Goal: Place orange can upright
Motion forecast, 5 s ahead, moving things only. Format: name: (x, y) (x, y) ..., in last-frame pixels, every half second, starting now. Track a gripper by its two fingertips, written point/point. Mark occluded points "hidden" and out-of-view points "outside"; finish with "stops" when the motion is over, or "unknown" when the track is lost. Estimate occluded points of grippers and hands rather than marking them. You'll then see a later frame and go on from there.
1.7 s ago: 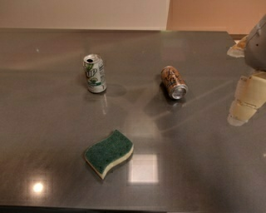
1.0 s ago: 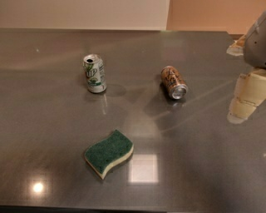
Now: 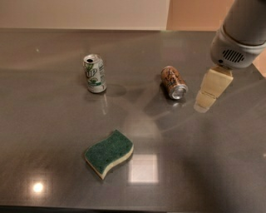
robot gripper: (200, 110)/(219, 54) (182, 103)/(217, 59) (168, 94)/(215, 63) (158, 86)/(212, 66) (149, 83)/(205, 68) (148, 80)/(202, 68) (148, 79)/(201, 68) (149, 79)/(199, 68) (150, 80)/(197, 71) (154, 82)/(192, 75) (163, 82)/(185, 78)

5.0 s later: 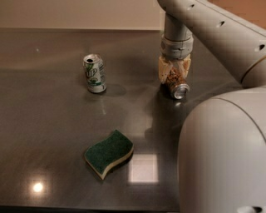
orange can: (175, 82) (174, 78) (171, 73) (168, 69) (165, 66) (163, 66) (162, 67) (162, 68) (163, 70) (163, 72) (165, 74)
robot gripper: (163, 82)/(185, 78) (162, 78)/(183, 73) (158, 72)/(177, 67) (155, 68)/(170, 62) (153, 67)/(165, 60) (152, 68)/(162, 58) (153, 68)/(160, 57) (154, 69)/(160, 57) (156, 71)/(160, 58) (157, 73)/(161, 60) (160, 76)/(163, 63)

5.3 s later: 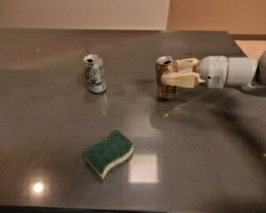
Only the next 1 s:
orange can: (167, 77) (169, 80) (171, 82)
robot gripper: (162, 79)/(165, 65) (164, 83)/(167, 69) (167, 85)/(170, 71)

